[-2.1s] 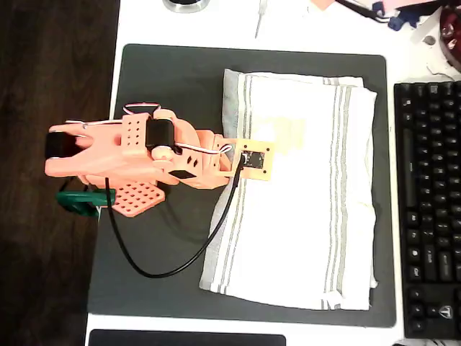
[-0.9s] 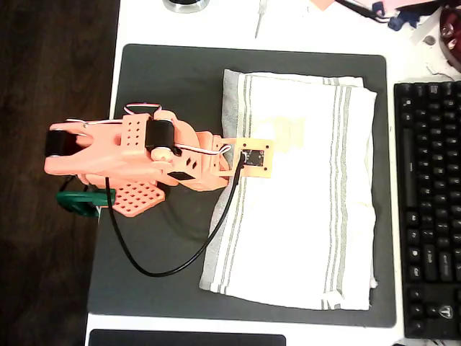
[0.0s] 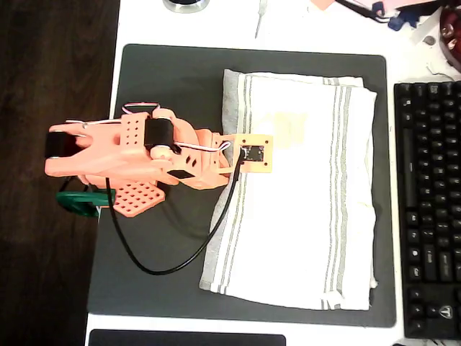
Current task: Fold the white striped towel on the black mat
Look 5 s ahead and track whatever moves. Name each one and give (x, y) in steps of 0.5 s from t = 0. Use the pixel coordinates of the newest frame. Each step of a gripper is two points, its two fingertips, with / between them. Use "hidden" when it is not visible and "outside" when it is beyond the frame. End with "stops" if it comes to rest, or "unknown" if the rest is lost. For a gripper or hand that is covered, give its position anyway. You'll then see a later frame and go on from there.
white striped towel: (292, 191) (292, 191) (292, 191) (292, 191) (292, 191) (292, 191) (292, 190) (290, 180) (289, 167) (290, 182) (291, 215)
salmon pink robot gripper: (232, 163)/(232, 158) (241, 146)/(241, 141) (268, 108)/(268, 101) (288, 87)/(289, 72) (294, 85)/(297, 63) (295, 85)/(298, 69) (294, 81)/(295, 75) (291, 68)/(292, 63) (299, 64)/(300, 59) (320, 126)/(322, 121) (300, 238)/(303, 233)

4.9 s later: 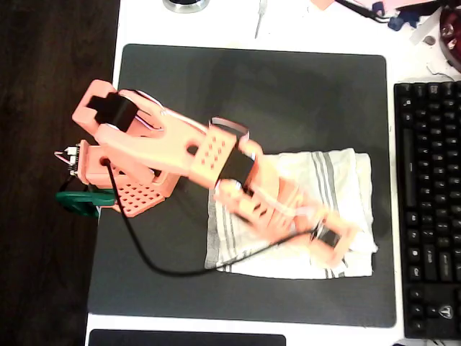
white striped towel: (291, 215) (291, 215) (291, 215) (291, 215) (291, 215) (291, 215) (291, 215) (280, 215) (267, 216) (258, 219) (272, 223)
salmon pink robot gripper: (305, 234)/(308, 230) (280, 251)/(285, 247) (244, 253)/(271, 238) (222, 238)/(252, 225) (203, 219)/(233, 211) (202, 218)/(228, 212) (209, 219)/(232, 213) (204, 218)/(220, 213) (195, 216)/(203, 213) (199, 210)/(204, 209) (247, 212)/(252, 211)

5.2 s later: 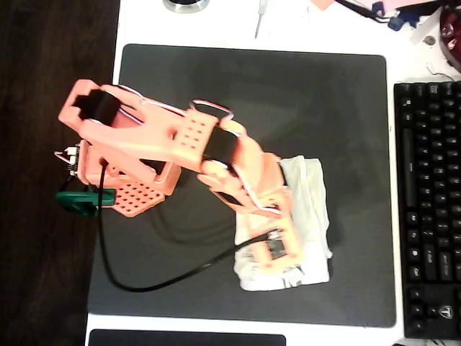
white striped towel: (282, 223) (309, 228) (311, 229) (313, 229) (313, 229) (313, 229) (313, 229) (313, 229) (313, 229) (311, 229) (301, 230)
salmon pink robot gripper: (275, 216)/(281, 214) (324, 218)/(329, 215) (319, 224)/(339, 212) (314, 218)/(341, 199) (309, 195)/(331, 172) (322, 180)/(328, 174) (332, 201)/(337, 197) (339, 240)/(344, 237) (318, 250)/(323, 247) (271, 241)/(276, 238) (270, 242)/(275, 239)

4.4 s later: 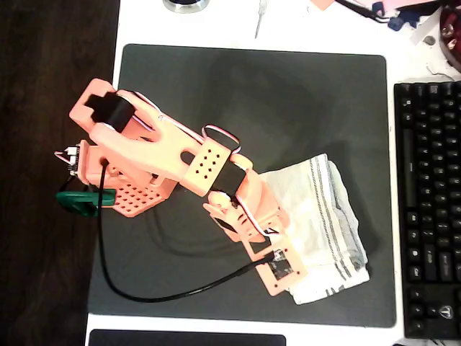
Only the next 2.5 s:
white striped towel: (313, 229) (303, 230) (294, 230) (287, 229) (282, 226) (281, 226)
salmon pink robot gripper: (272, 241)/(277, 238) (270, 242)/(275, 239) (269, 243)/(274, 240) (259, 226)/(263, 222) (244, 198)/(246, 193) (235, 171)/(236, 166)

